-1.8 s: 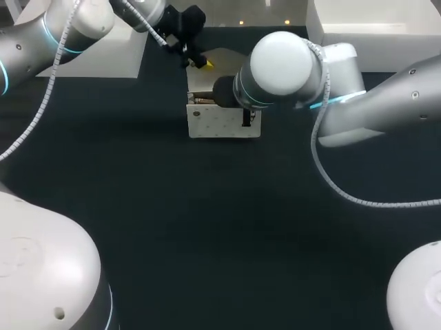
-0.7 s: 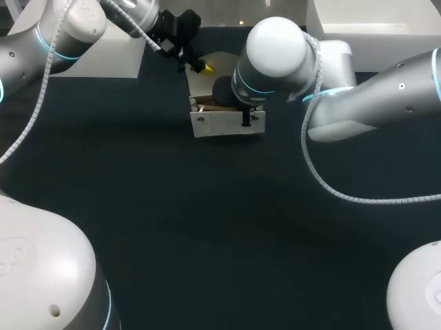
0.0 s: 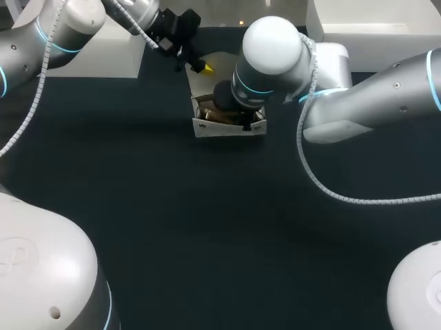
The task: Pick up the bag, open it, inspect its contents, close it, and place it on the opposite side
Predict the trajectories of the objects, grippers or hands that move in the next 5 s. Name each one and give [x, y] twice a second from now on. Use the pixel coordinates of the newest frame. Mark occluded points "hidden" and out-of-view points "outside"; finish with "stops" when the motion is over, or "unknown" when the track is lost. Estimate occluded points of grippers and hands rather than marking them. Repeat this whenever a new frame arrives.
small white handbag: [227, 100] [227, 100] [227, 101] [227, 101] [226, 101] [223, 107] [219, 109] [216, 111] stops
robot's left gripper: [209, 67] [211, 68] [211, 68] [211, 68] [210, 67] [208, 70] [205, 72] [202, 78] [203, 80] [202, 78] [204, 83]
robot's right gripper: [243, 108] [243, 107] [243, 105] [242, 106] [241, 101] [241, 87] [242, 89] [241, 101] [240, 112] [237, 117] [233, 128]

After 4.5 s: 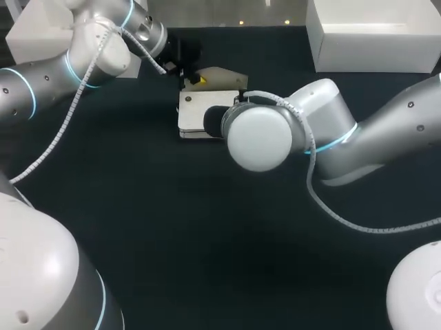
small white handbag: [214, 109] [216, 112] [216, 114] [216, 116] [216, 117] [216, 116] [215, 119] [215, 121] stops
robot's left gripper: [202, 78] [204, 83] [204, 86] [204, 88] [205, 89] [206, 89] [205, 92] [204, 101] [202, 94] [203, 92] [200, 105]
robot's right gripper: [237, 117] [233, 128] [234, 134] [238, 129] stops

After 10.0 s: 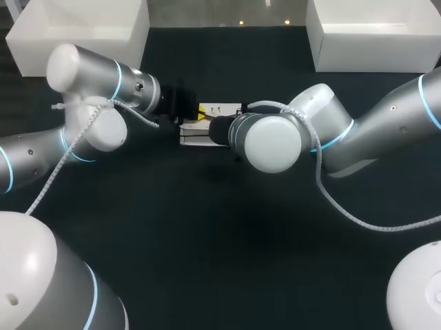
robot's left gripper: [201, 113] [201, 112] [198, 106] [194, 101] [185, 102] [179, 102] [181, 100] [185, 99] [185, 95] [180, 92] [173, 96]
robot's right gripper: [236, 127] [236, 127] [235, 129] [235, 130] [239, 118] [245, 102] [244, 96] [244, 95] [248, 88] [260, 87] [263, 90]

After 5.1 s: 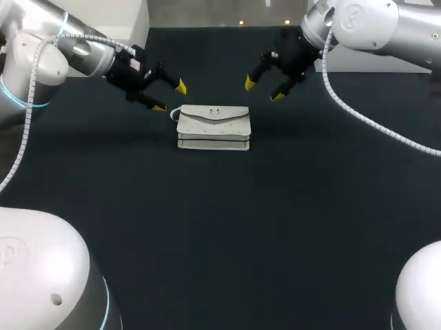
robot's left gripper: [171, 97] [171, 101] [171, 104] [174, 108] [178, 111] [181, 111] [182, 114] [181, 115] [181, 113] [181, 115] [179, 111]
robot's right gripper: [263, 91] [265, 96] [258, 104] [253, 110] [248, 114] stops

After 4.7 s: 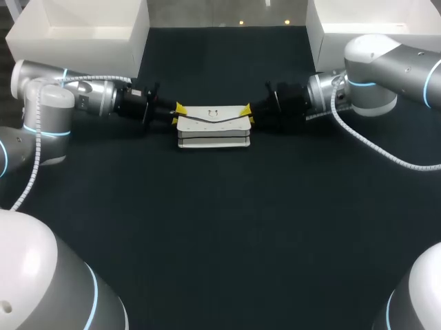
small white handbag: [214, 126] [213, 127] [213, 127] [215, 127] [227, 128] [238, 128] [250, 126] [262, 123] [292, 117] [327, 110] [339, 107]
robot's left gripper: [181, 114] [176, 112] [163, 112] [154, 115] [149, 116] [138, 112] [128, 108] [124, 107] [102, 102] [93, 98] [91, 93]
robot's right gripper: [245, 117] [248, 116] [249, 122] [246, 126] [247, 125] [264, 124] [279, 125] [283, 124] [326, 113] [363, 105] [374, 102]

